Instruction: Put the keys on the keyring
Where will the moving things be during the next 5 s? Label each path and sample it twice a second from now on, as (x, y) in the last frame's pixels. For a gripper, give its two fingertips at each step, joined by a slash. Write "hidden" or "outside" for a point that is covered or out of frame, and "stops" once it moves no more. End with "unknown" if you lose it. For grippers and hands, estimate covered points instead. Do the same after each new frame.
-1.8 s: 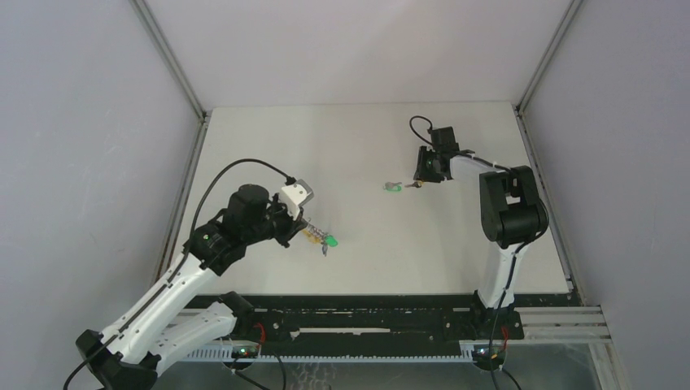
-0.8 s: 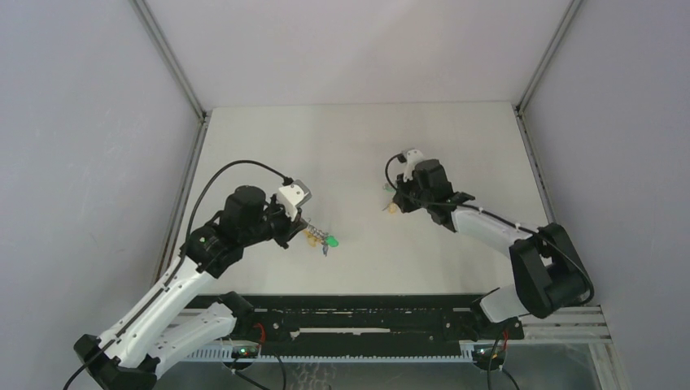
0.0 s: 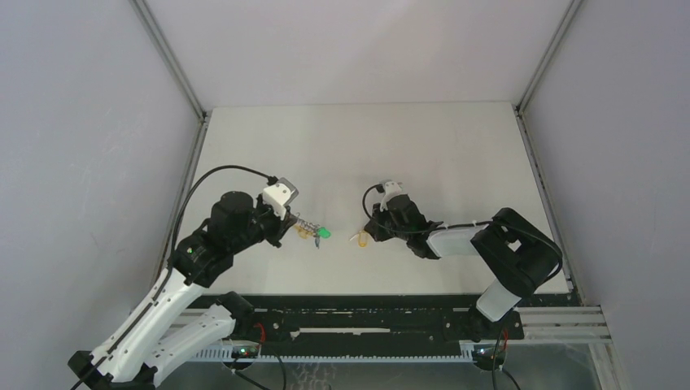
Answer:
key with yellow tag: (360, 237) (365, 234) (365, 234) (365, 234) (365, 234) (366, 229) (362, 224) (357, 226) (362, 238) (373, 252) (365, 242)
robot's right gripper: (366, 226)/(366, 226) (375, 230)/(380, 229) (376, 222)/(383, 222) (369, 227)/(374, 227) (368, 229)/(370, 229) (370, 222)/(370, 222) (368, 216)/(368, 216) (354, 213)/(355, 213) (362, 229)/(362, 229) (375, 242)/(375, 242) (361, 228)/(361, 228)

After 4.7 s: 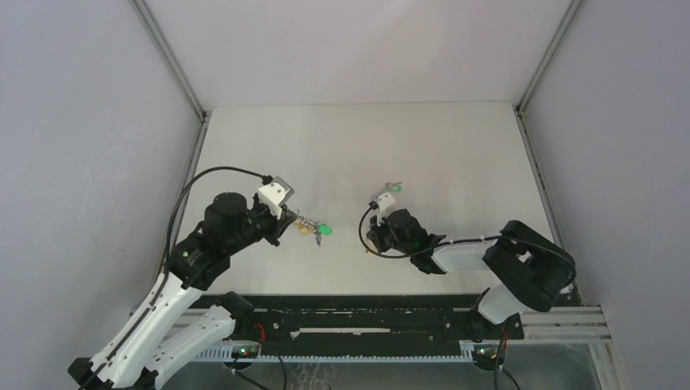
large metal keyring with tagged keys: (307, 224) (306, 224) (302, 221) (299, 219) (296, 218) (296, 218) (297, 218) (297, 218) (301, 222) (312, 227) (330, 233)
key with yellow tag: (371, 249) (360, 235) (361, 235) (362, 234) (362, 234) (362, 234) (362, 235) (362, 237) (361, 229) (362, 220) (370, 222)
robot's left gripper: (295, 215)/(295, 215) (294, 215)/(294, 215) (289, 212)/(289, 212) (285, 210)/(285, 210) (283, 209)/(283, 209) (284, 210)/(284, 210) (284, 210)/(284, 210) (284, 210)/(284, 210) (288, 213)/(288, 213) (299, 220)/(299, 220) (322, 221)/(322, 221)
robot's right gripper: (367, 234)/(368, 233) (356, 226)/(357, 225) (353, 218)/(361, 214) (363, 207)/(371, 203) (360, 216)/(365, 214) (359, 224)/(363, 223) (360, 225)/(362, 225) (360, 227)/(361, 226) (361, 224)/(361, 224) (363, 211)/(363, 210) (371, 212)/(371, 211)

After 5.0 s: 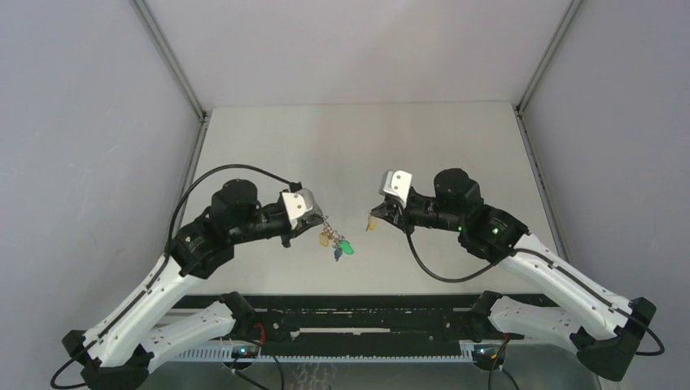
key with yellow tag: (371, 222) (356, 226) (345, 233) (342, 237) (342, 238) (342, 238) (340, 240) (341, 239) (341, 237) stops
robot's left gripper: (324, 220)/(324, 220) (331, 223)/(331, 223) (327, 227)/(327, 227) (329, 232)/(329, 232) (331, 234)/(331, 234) (331, 234)/(331, 234) (332, 235)/(332, 235) (330, 233)/(330, 233) (328, 237)/(328, 237) (325, 230)/(325, 230) (326, 229)/(326, 229)
robot's right gripper: (371, 213)/(371, 212) (355, 225)/(355, 224) (342, 229)/(342, 229) (340, 232)/(340, 231) (340, 233)/(340, 232) (341, 233)/(341, 232) (339, 235)/(339, 235) (340, 235)/(340, 235) (338, 227)/(338, 227) stops

